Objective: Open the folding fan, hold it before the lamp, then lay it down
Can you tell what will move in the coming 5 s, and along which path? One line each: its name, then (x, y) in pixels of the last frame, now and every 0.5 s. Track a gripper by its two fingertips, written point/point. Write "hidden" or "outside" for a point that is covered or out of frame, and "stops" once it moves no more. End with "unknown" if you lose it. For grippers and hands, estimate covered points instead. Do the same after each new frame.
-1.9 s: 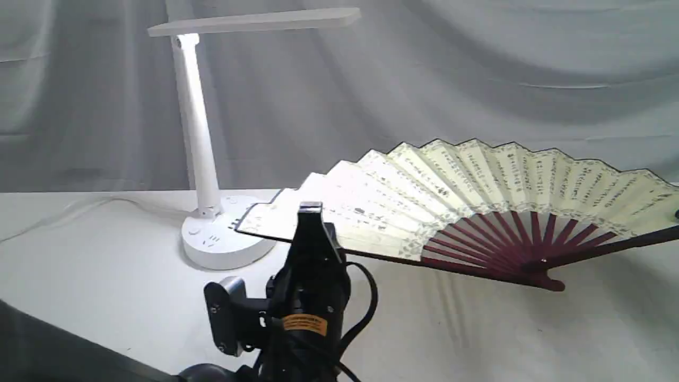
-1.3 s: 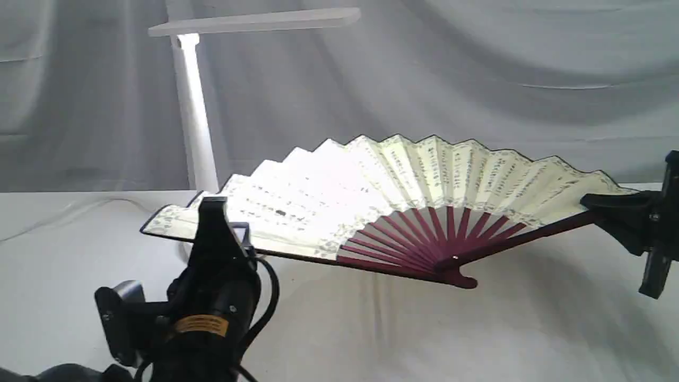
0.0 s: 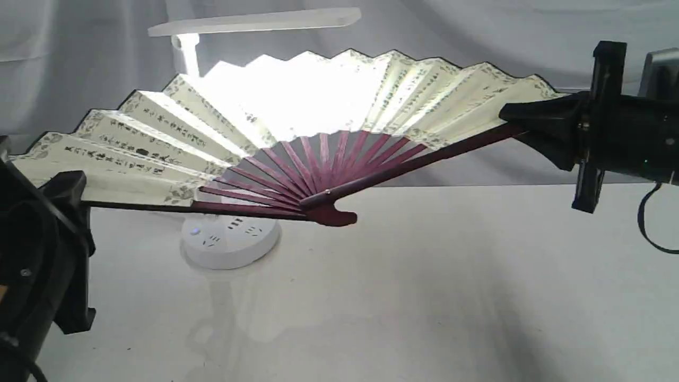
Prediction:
paper folding fan with dark red ribs: (294, 135) (292, 130) (286, 127) (284, 110) (284, 99) (284, 99) (284, 99) (289, 105) (294, 111) (322, 150) (355, 198)
robot's left gripper: (68, 183)/(67, 180) (66, 184)/(65, 182) (60, 180)/(59, 177) (62, 158)/(61, 155) (58, 151)/(56, 149) (58, 151)/(56, 149) (57, 151)/(55, 148) (57, 151)/(55, 148) (64, 158)/(63, 155) (91, 193)/(90, 190) (140, 234)/(140, 231)
robot's right gripper: (501, 118)/(501, 125) (504, 108)/(504, 116) (495, 112)/(495, 120) (497, 88)/(497, 96) (497, 71)/(498, 80) (497, 71)/(498, 80) (497, 71)/(498, 80) (497, 71)/(498, 80) (498, 73)/(498, 81) (490, 111)/(491, 119) (520, 175)/(521, 182)

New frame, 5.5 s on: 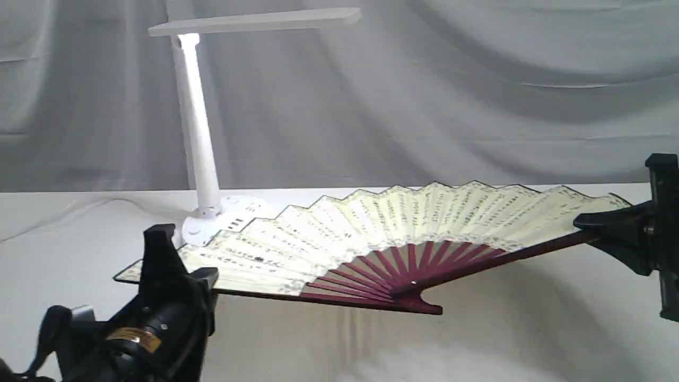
paper folding fan with dark red ribs: (389, 246) (419, 256) (448, 267) (477, 277) (483, 282) (487, 285) stops
robot's left gripper: (216, 278)/(215, 276) (301, 262)/(301, 260) (322, 268)/(321, 266) (321, 280)/(319, 266) (325, 300)/(326, 279) (314, 279)/(314, 242) (343, 275)/(349, 240) (362, 281)/(374, 248) (340, 291)/(358, 265) (269, 273)/(274, 271) (166, 334)/(169, 334)
robot's right gripper: (577, 224)/(578, 232) (657, 247)/(658, 255) (668, 265)/(669, 272) (655, 283)/(656, 290) (660, 297)/(668, 316) (669, 282)/outside outside outside outside (641, 304)/(678, 339) (597, 318)/(625, 328)

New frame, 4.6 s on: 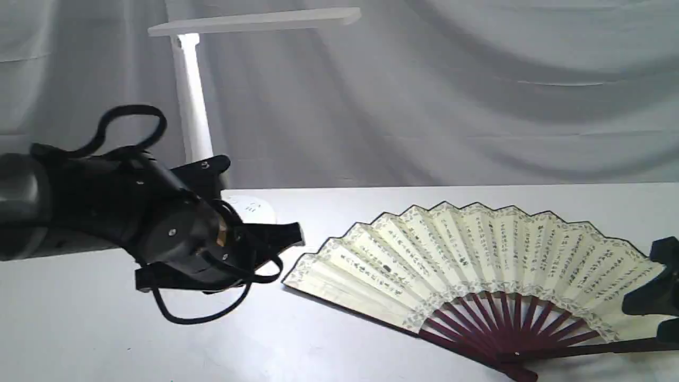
robot's left gripper: (250, 278)/(254, 277) (142, 344)/(145, 344) (72, 348)/(75, 348) (69, 348)/(72, 348) (54, 316)/(58, 316) outside outside outside outside stops
robot's right gripper: (624, 306)/(659, 334) (604, 313)/(634, 320) (660, 314)/outside (677, 319)/(677, 319) outside outside outside outside outside outside outside

